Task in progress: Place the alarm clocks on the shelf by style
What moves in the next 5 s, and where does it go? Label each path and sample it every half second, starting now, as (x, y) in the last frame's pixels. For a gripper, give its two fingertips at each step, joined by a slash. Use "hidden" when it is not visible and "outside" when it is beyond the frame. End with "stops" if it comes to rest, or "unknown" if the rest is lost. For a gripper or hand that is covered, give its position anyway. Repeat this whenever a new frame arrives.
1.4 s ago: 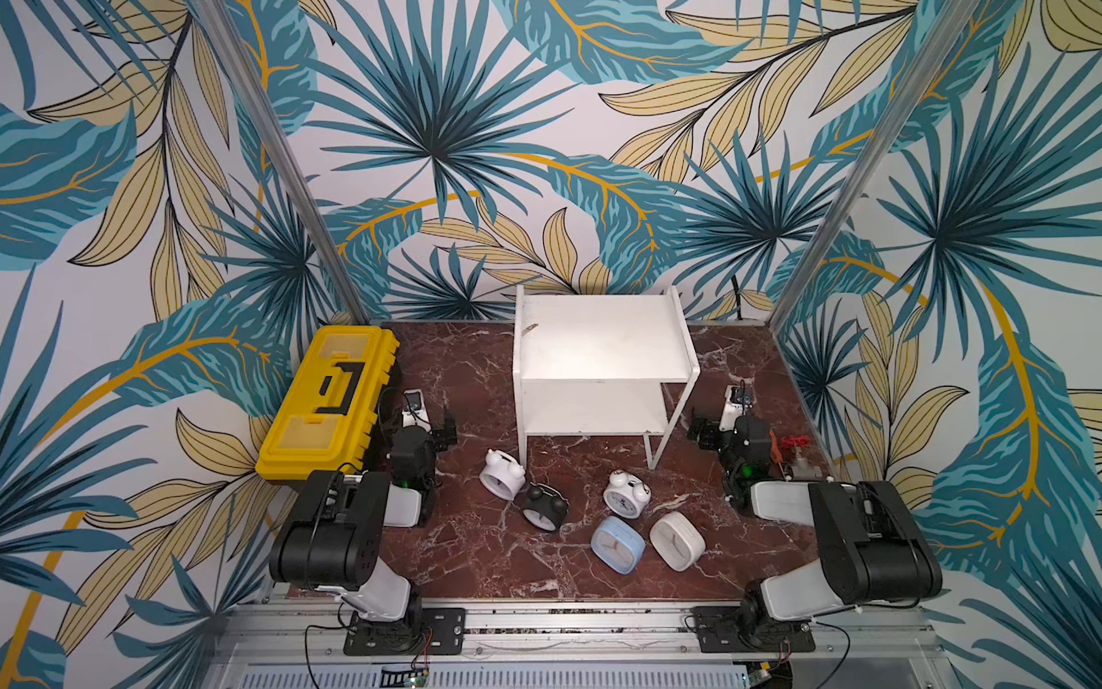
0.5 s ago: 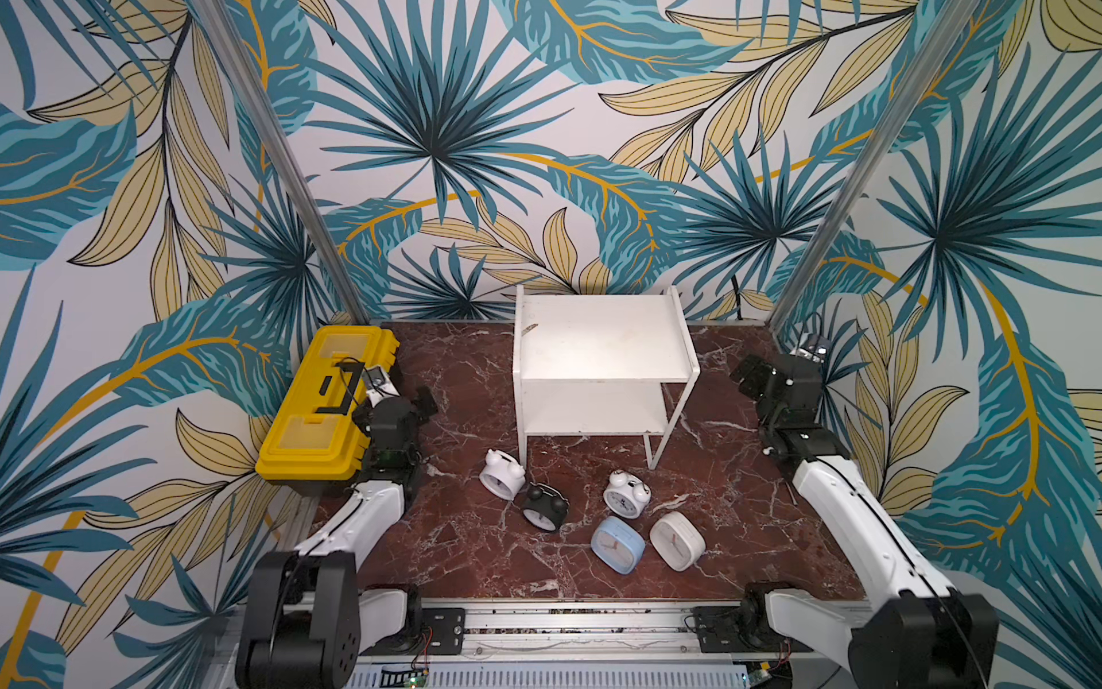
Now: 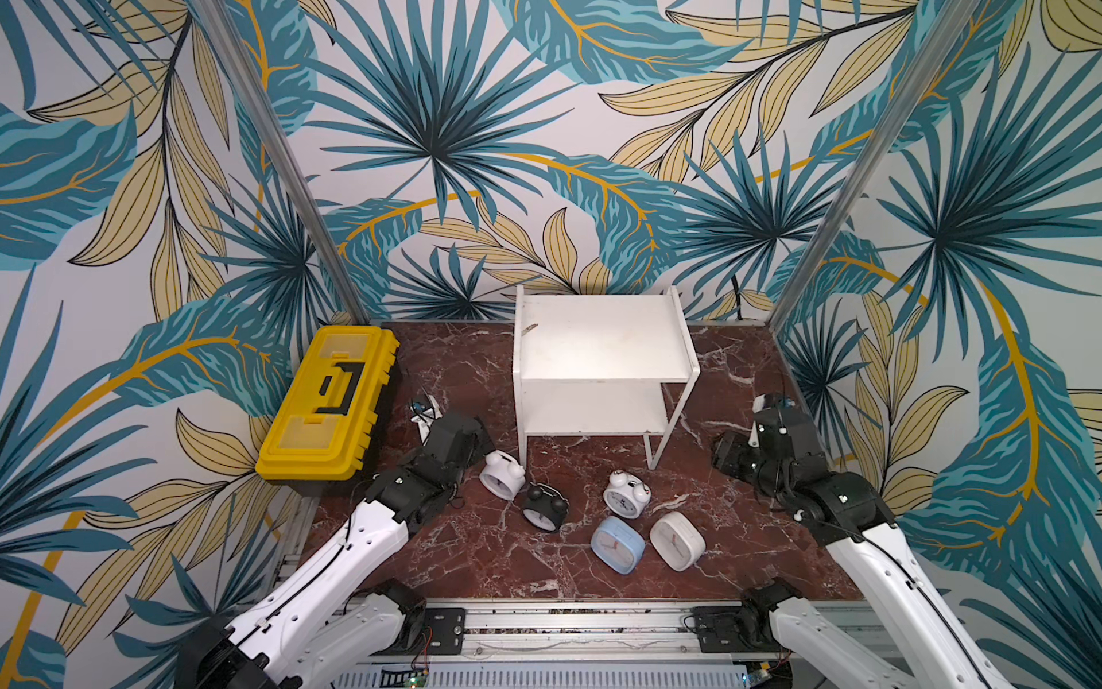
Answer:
black twin-bell alarm clock: (546, 506) (546, 506) (546, 506) (550, 505) (556, 501) (569, 495) (575, 482) (564, 478) (559, 470) (557, 452) (552, 422)
robot's left gripper: (437, 447)/(479, 424) (423, 479)/(464, 453) (423, 483)/(463, 457) (428, 482)/(466, 458) (431, 483)/(468, 459) (429, 469)/(469, 448) (520, 436)/(543, 438) (546, 455)/(550, 462) (552, 448)/(554, 451) (553, 435)/(554, 436) (534, 412)/(535, 413)
robot's right gripper: (712, 442)/(736, 452) (582, 492)/(613, 483) (544, 499)/(563, 490) (543, 498)/(556, 491) (552, 494)/(555, 493) (587, 484)/(589, 483) (604, 467)/(605, 466) (591, 459)/(591, 458) (588, 449)/(592, 447) (584, 429)/(599, 422) (560, 433)/(578, 430)

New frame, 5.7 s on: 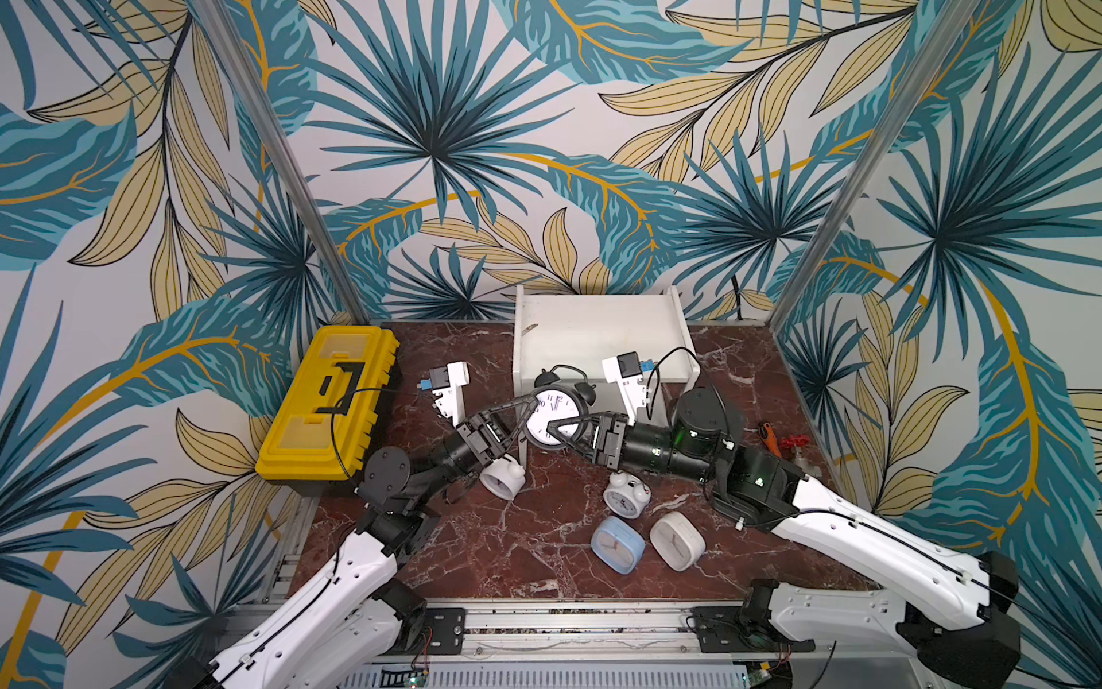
black twin-bell alarm clock: (558, 412) (574, 406) (575, 409) (572, 415) (571, 415) (567, 416) (561, 420) (563, 422) (565, 425) (569, 407) (573, 388)
robot's left gripper: (536, 397)/(535, 399) (555, 418)/(547, 430) (560, 425)/(553, 436) (557, 425)/(554, 429) (554, 425)/(551, 429) (557, 424)/(551, 432) (553, 427)/(551, 431) (554, 429)/(552, 434) (554, 431)/(552, 436) (554, 431)/(551, 436) (547, 409)/(547, 421)
robot's right gripper: (550, 425)/(558, 423) (579, 415)/(584, 414) (570, 426)/(574, 425) (570, 434)/(575, 430) (585, 432)/(593, 428) (582, 428)/(586, 427) (579, 434)/(583, 431) (585, 436)/(594, 430) (581, 440)/(588, 434) (582, 439)/(588, 434) (589, 417)/(595, 408)

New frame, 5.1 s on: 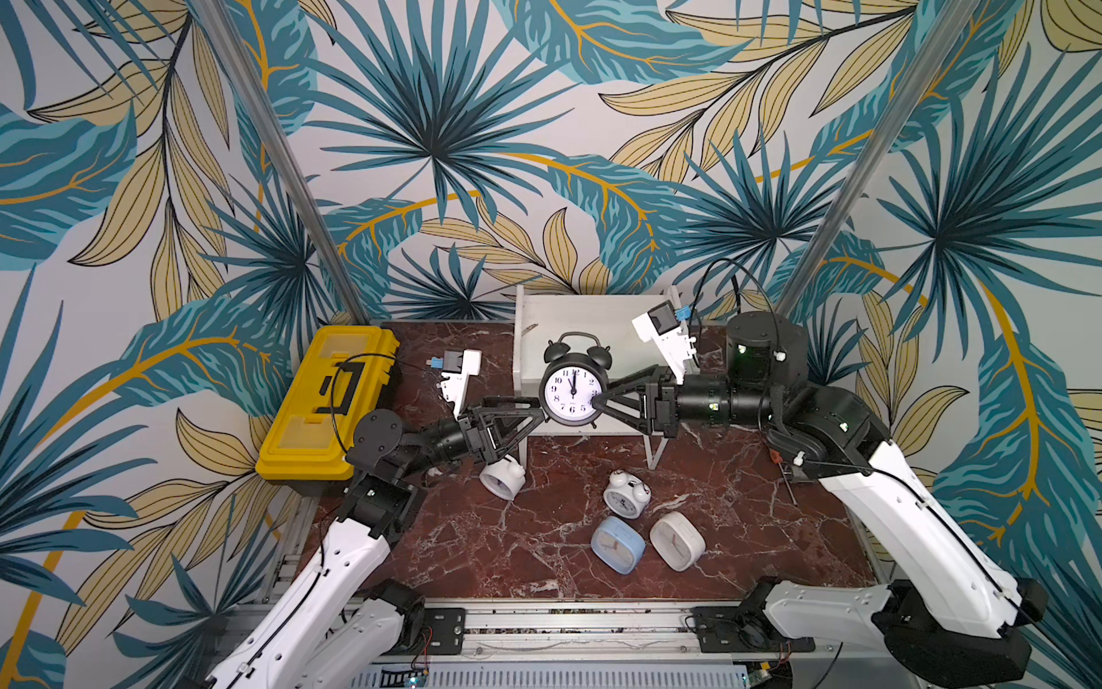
black twin-bell alarm clock: (573, 384) (567, 357) (561, 329) (554, 301) stops
robot's left gripper: (538, 402)/(541, 414) (478, 422)/(497, 421) (486, 423)/(506, 417) (494, 423)/(512, 416) (498, 420)/(515, 413) (499, 421)/(515, 414) (498, 431)/(517, 424) (489, 451)/(511, 444) (501, 478)/(525, 471) (509, 512)/(544, 505) (505, 489)/(545, 482)
robot's right gripper: (593, 401)/(601, 392) (586, 331)/(599, 321) (567, 310)/(578, 299) (569, 312)/(580, 302) (566, 314)/(576, 304) (565, 316)/(580, 303) (579, 324)/(600, 309) (606, 397)/(631, 379) (637, 480)/(665, 474) (636, 479)/(681, 478) (626, 483)/(655, 478)

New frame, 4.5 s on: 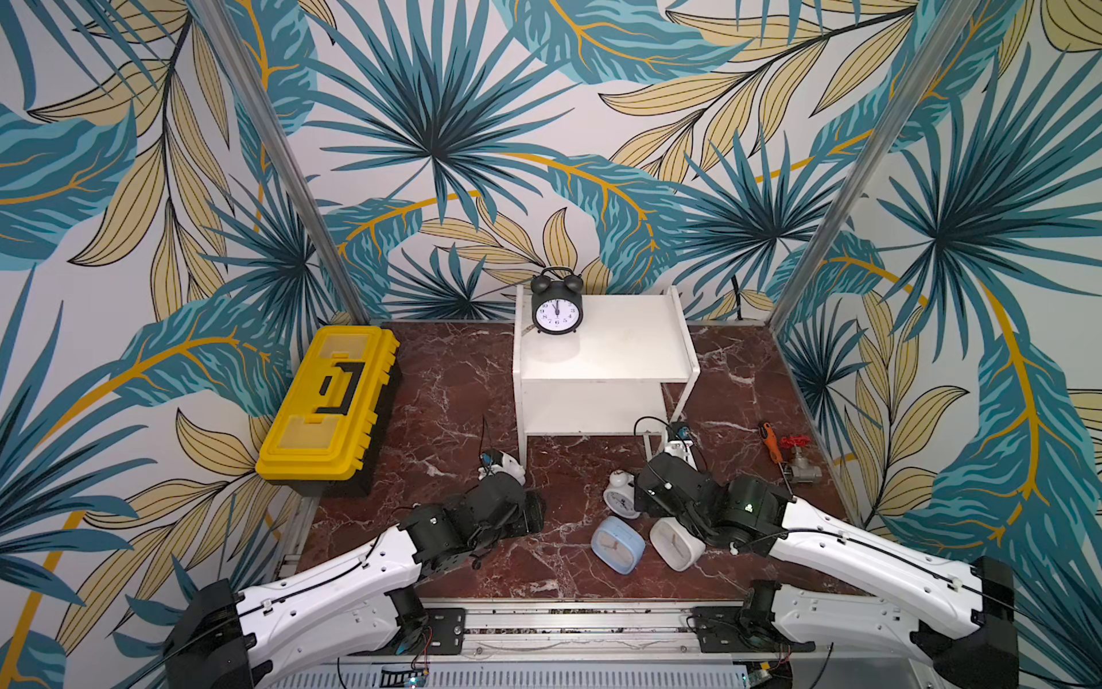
white twin-bell alarm clock: (627, 494) (627, 494) (627, 494) (626, 495) (626, 496) (626, 494) (620, 490) (605, 487) (603, 481) (603, 477) (593, 471)
robot's left gripper: (509, 512)/(544, 505) (505, 489)/(545, 482) (497, 479)/(534, 471) (500, 480)/(536, 473) (501, 481)/(536, 474) (500, 480)/(536, 474) (497, 478)/(532, 472) (492, 468)/(527, 463) (512, 446)/(535, 447) (524, 449)/(540, 454) (532, 449)/(544, 457)
robot's right gripper: (636, 479)/(681, 478) (626, 483)/(655, 478) (617, 477)/(642, 469) (623, 486)/(642, 481) (626, 483)/(638, 481) (630, 484)/(632, 484) (623, 480)/(624, 479) (609, 473)/(610, 472) (617, 468)/(617, 468) (616, 466)/(617, 465) (618, 456)/(618, 455)

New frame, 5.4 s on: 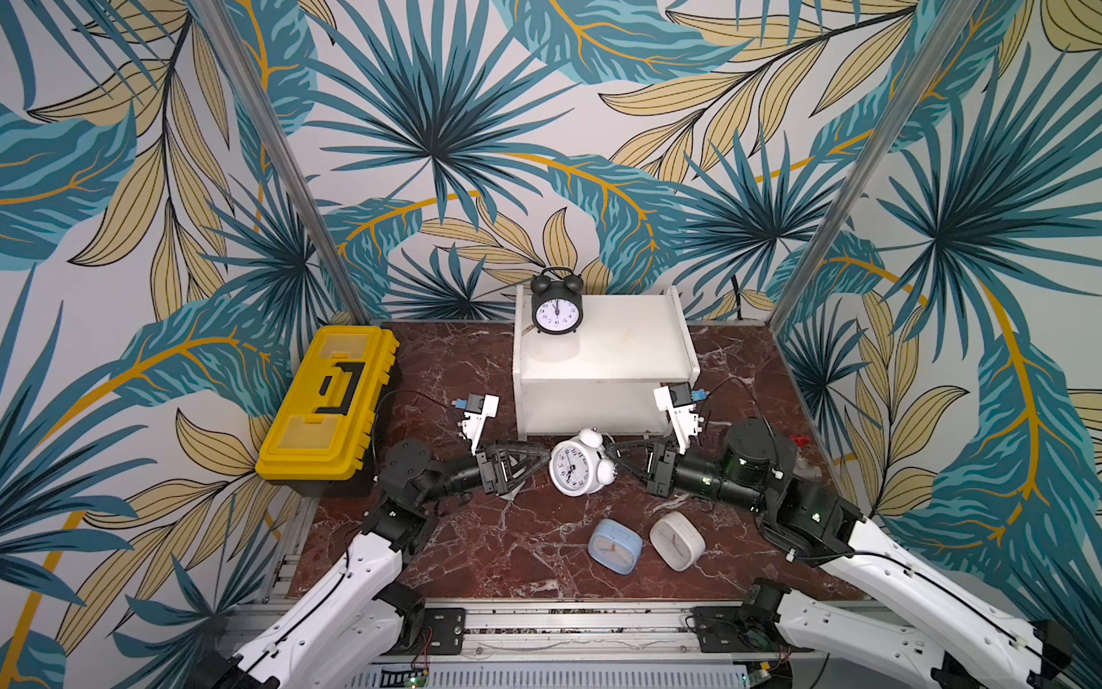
white twin-bell alarm clock: (582, 465) (563, 451) (560, 444) (556, 438) (551, 429) (546, 425) (546, 429) (558, 448) (555, 435) stops
robot's left gripper: (543, 448)/(549, 455) (549, 444)/(549, 449) (545, 439)/(544, 440) (542, 433)/(542, 432) (536, 425)/(534, 424) (530, 420)/(526, 421) (539, 430)/(537, 433) (549, 436)/(546, 438) (543, 422)/(540, 423) (537, 420)/(533, 420) (543, 429)/(538, 430)
robot's right gripper: (607, 449)/(607, 449) (591, 434)/(591, 434) (589, 429)/(590, 429) (586, 437)/(601, 436) (543, 452)/(561, 448) (540, 443)/(549, 442) (551, 449)/(562, 446) (566, 463)/(574, 462) (561, 443)/(575, 442) (554, 432)/(563, 433) (561, 432)/(571, 433)

